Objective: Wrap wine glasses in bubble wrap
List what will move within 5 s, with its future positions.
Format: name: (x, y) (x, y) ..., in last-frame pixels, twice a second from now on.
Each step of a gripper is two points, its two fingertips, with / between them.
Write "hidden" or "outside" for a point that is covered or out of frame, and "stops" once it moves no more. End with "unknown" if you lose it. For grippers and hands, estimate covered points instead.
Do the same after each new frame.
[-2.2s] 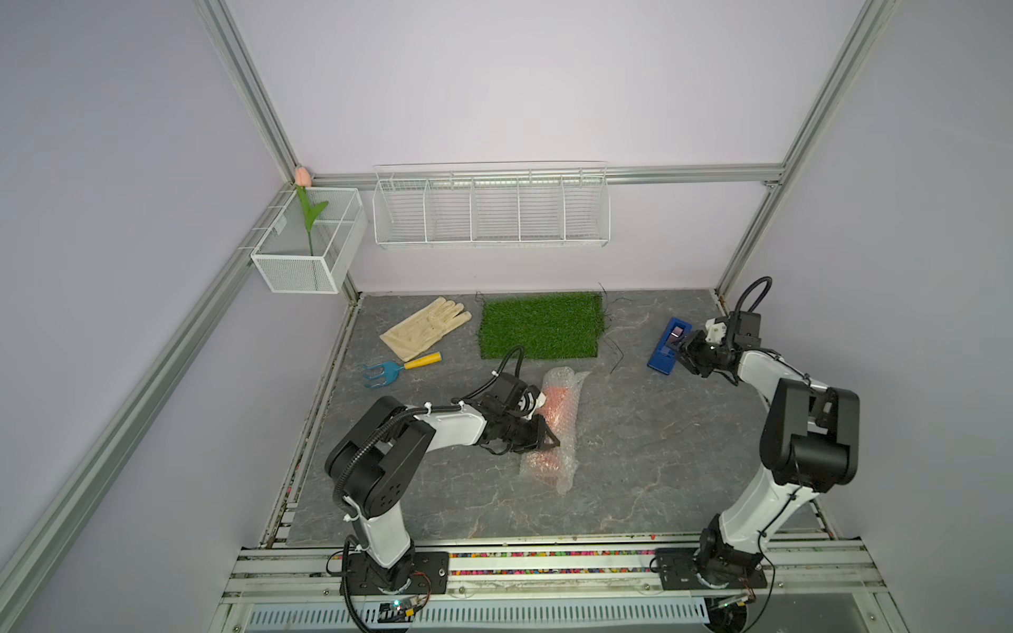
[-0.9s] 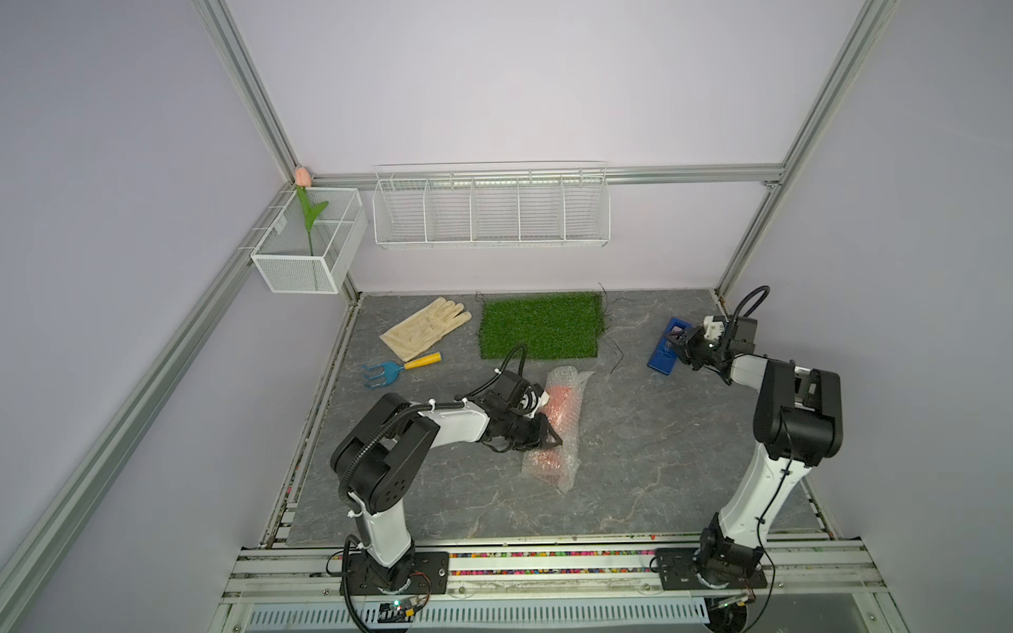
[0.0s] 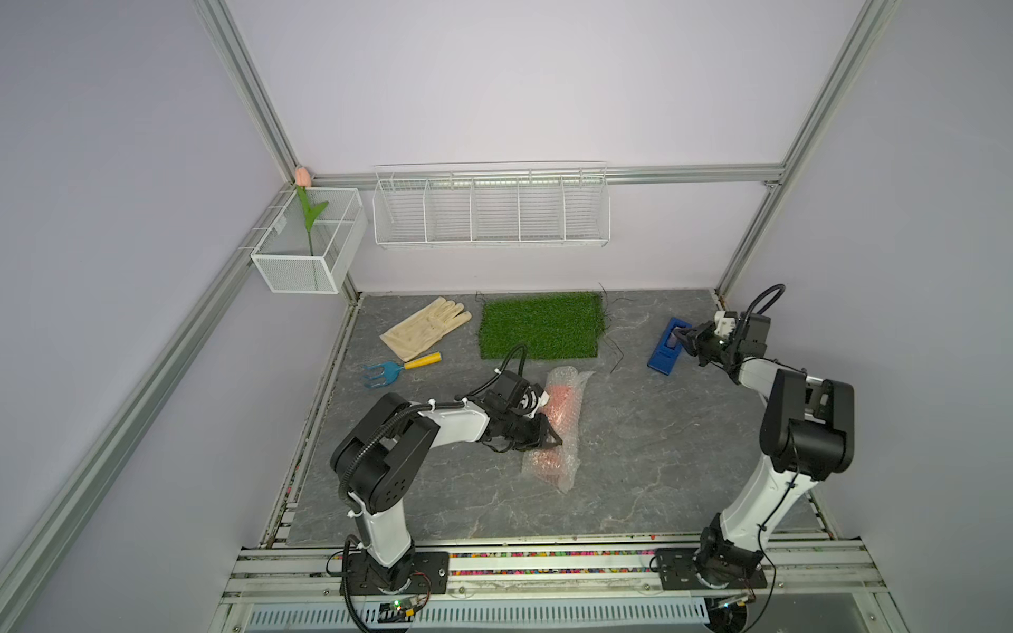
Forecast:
right gripper: (673, 334)/(676, 331) (669, 345)/(673, 342) (663, 357)/(666, 354) (663, 366)/(665, 363) (657, 370)/(658, 367) (614, 383)/(615, 380) (571, 407)/(571, 404) (562, 415)/(562, 412) (560, 419)/(560, 415) stops

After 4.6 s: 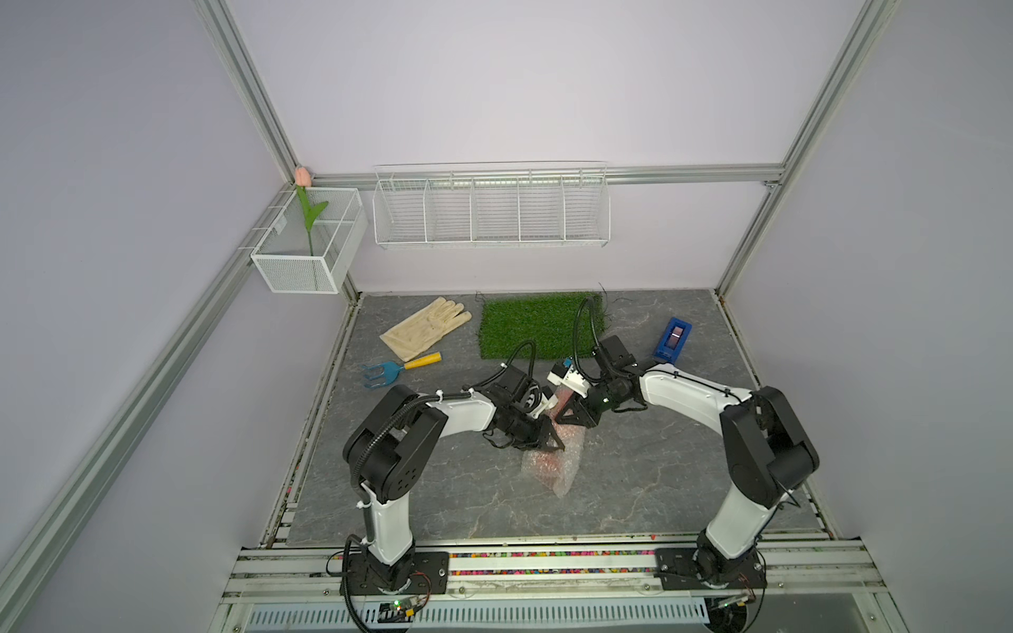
left gripper: (564, 449)/(556, 435) (564, 449)/(556, 435) (565, 449)/(557, 435) (564, 451)/(556, 436) (564, 451)/(556, 437) (564, 451)/(556, 437) (564, 450)/(556, 437) (568, 442)/(560, 427) (575, 432)/(567, 418) (574, 423)/(567, 408) (573, 415)/(568, 399)

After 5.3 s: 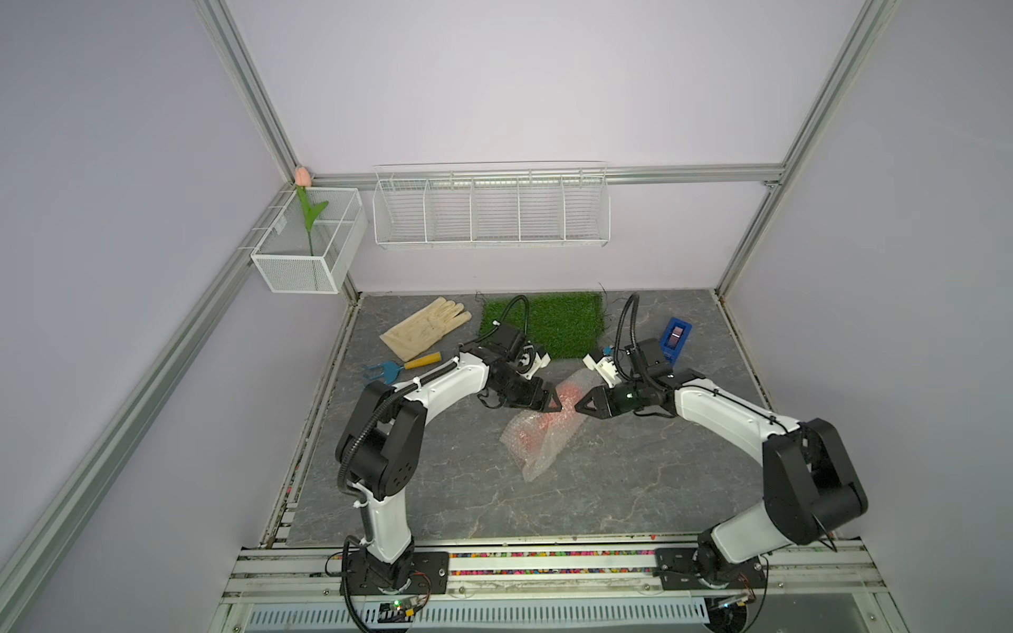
bubble-wrapped red wine glass: (549, 423) (549, 423) (548, 423) (547, 423) (547, 423) (549, 422) (551, 419) (557, 418) (568, 423) (577, 428) (573, 433)
left gripper: (562, 410)/(557, 396) (552, 400)/(564, 396) (556, 421)/(568, 410) (561, 414)/(572, 405) (566, 412)/(577, 403) (571, 414)/(580, 403) (566, 407)/(575, 398) (559, 414)/(574, 402) (562, 439)/(580, 418) (564, 462)/(585, 433) (558, 468)/(580, 439)
right gripper: (575, 410)/(575, 407) (584, 415)/(584, 411) (582, 416)/(582, 413) (582, 409)/(582, 406) (582, 405)/(582, 402) (588, 399)/(588, 396) (610, 394)/(610, 391) (621, 402)/(621, 399) (616, 403)/(616, 400) (608, 404)/(608, 401) (588, 413)/(585, 404)

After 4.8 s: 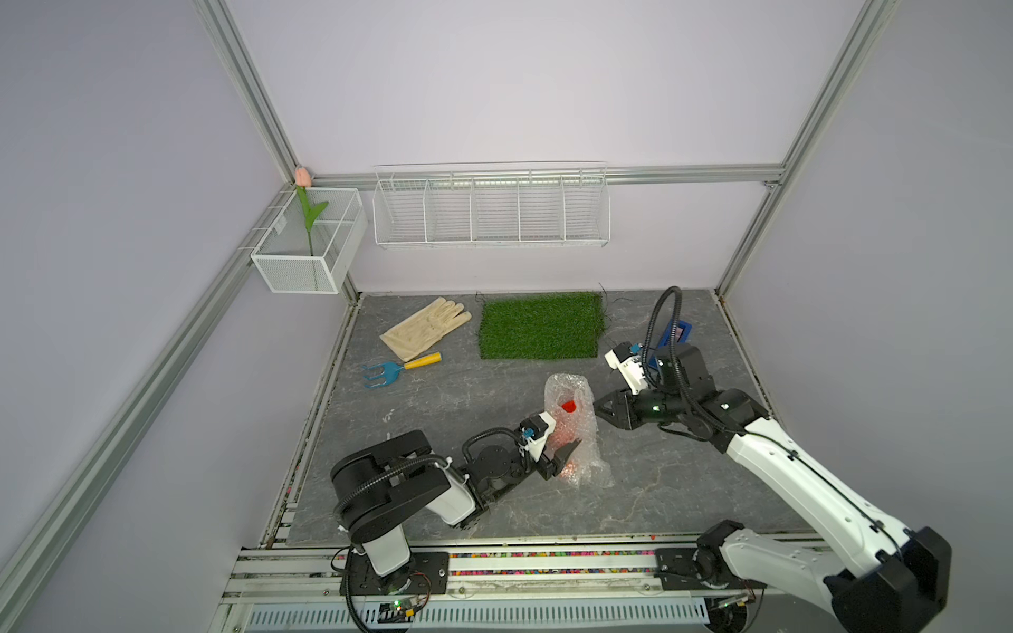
left gripper: (559, 467)/(581, 438) (557, 470)/(579, 440) (548, 483)/(575, 440) (546, 464)/(573, 432) (543, 458)/(575, 433) (537, 456)/(572, 435) (532, 447)/(567, 425) (538, 429)/(573, 407) (535, 445)/(570, 429) (552, 446)/(579, 426) (555, 437)/(580, 416)
right gripper: (594, 408)/(594, 405) (581, 421)/(573, 404) (578, 426)/(576, 408) (577, 425)/(577, 409) (580, 411)/(580, 403) (573, 414)/(574, 409) (567, 421)/(568, 416) (567, 421)/(568, 416) (582, 404)/(582, 400) (600, 407)/(600, 404) (589, 416)/(589, 413)

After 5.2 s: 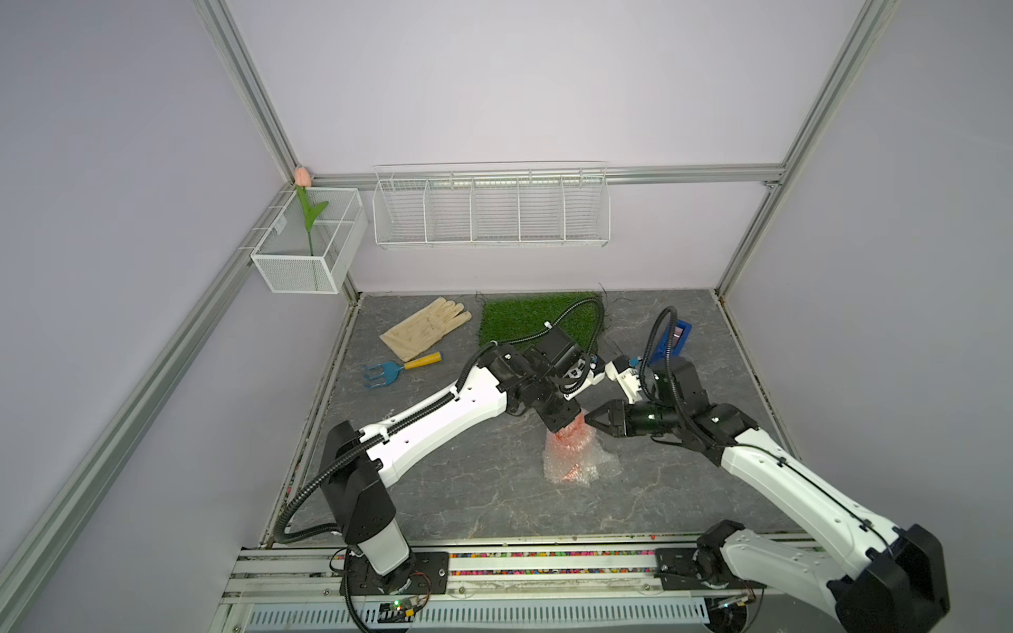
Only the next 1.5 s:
left gripper: (556, 432)/(581, 411) (501, 408)/(523, 396) (423, 376)/(440, 374) (399, 385)/(416, 380)
right gripper: (584, 421)/(584, 418) (612, 404)/(619, 402) (654, 381)/(670, 382) (662, 383)/(678, 386)

